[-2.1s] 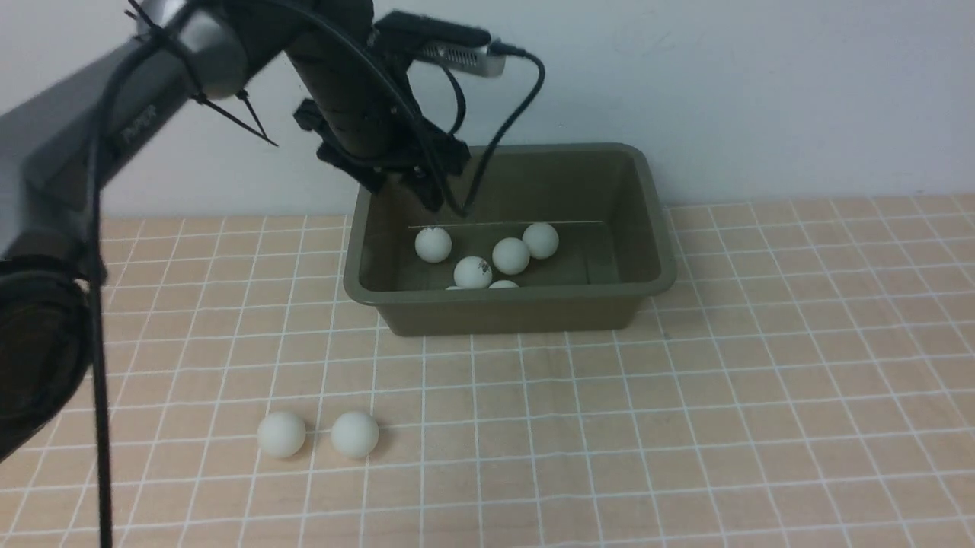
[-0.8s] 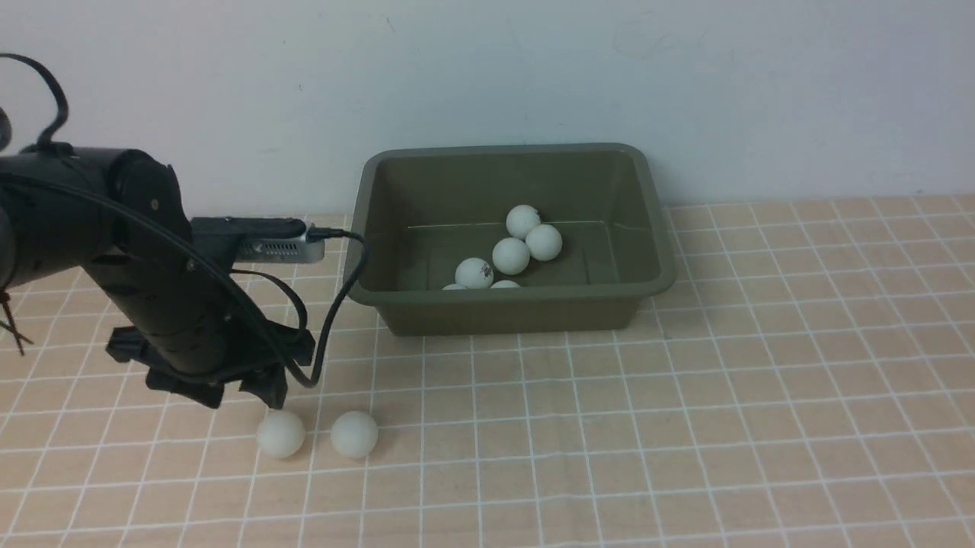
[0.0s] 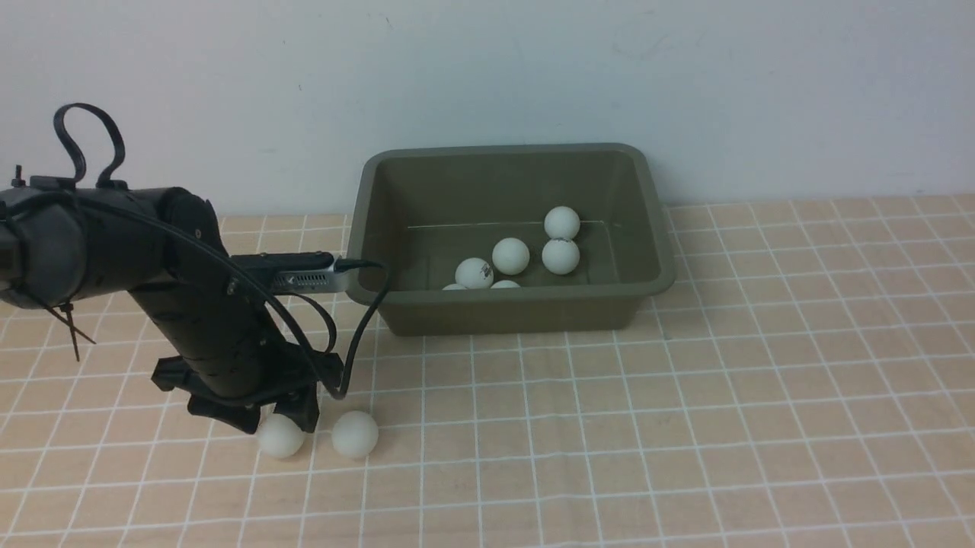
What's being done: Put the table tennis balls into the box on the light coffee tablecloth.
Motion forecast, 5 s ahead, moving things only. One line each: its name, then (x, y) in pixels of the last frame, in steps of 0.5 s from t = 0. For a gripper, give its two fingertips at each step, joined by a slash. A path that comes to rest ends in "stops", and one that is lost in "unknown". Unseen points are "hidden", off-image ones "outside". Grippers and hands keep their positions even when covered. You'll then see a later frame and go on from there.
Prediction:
white table tennis ball: (280, 435) (267, 417) (345, 289) (401, 220) (416, 245) (420, 264) (418, 269) (417, 273) (417, 274) (421, 274) hidden
white table tennis ball: (562, 224) (554, 224) (542, 226) (537, 227) (542, 227) stops
white table tennis ball: (504, 297) (504, 297) (504, 297) (504, 297) (538, 296) (571, 295) hidden hidden hidden hidden hidden
robot's left gripper: (259, 423)/(310, 424) (251, 419)/(295, 422) (306, 226)/(348, 227) (394, 223)/(428, 222) (395, 232)/(440, 233) (352, 139)/(406, 142) (239, 229)/(307, 239) (284, 384)/(343, 394) (315, 383)/(372, 408) (324, 408)/(380, 431) (343, 432)/(381, 447)

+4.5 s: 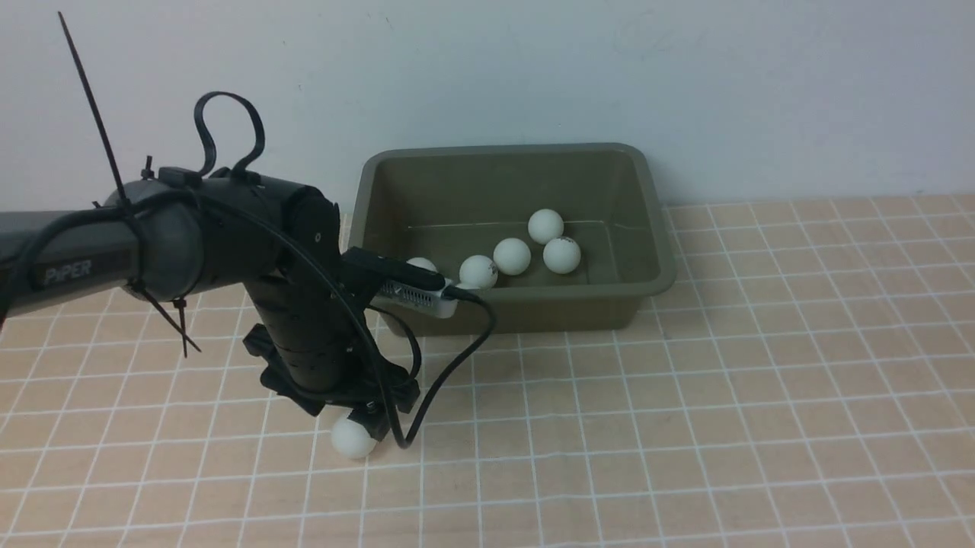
white table tennis ball: (421, 274) hidden hidden hidden hidden (420, 297) (450, 298) stops
white table tennis ball: (355, 434) (353, 420) (360, 391) (380, 342) (401, 293) (414, 266) (416, 274) stops
white table tennis ball: (510, 256) (510, 256) (513, 254) (518, 250) (524, 246) stops
robot's left gripper: (324, 408)/(380, 431) (343, 432)/(381, 447) (367, 288)/(406, 305) (419, 198)/(456, 212) (432, 223)/(483, 241) (371, 145)/(374, 146) (240, 48)/(240, 48) (195, 323)/(195, 323) (185, 365)/(185, 365) (149, 366)/(149, 366) outside

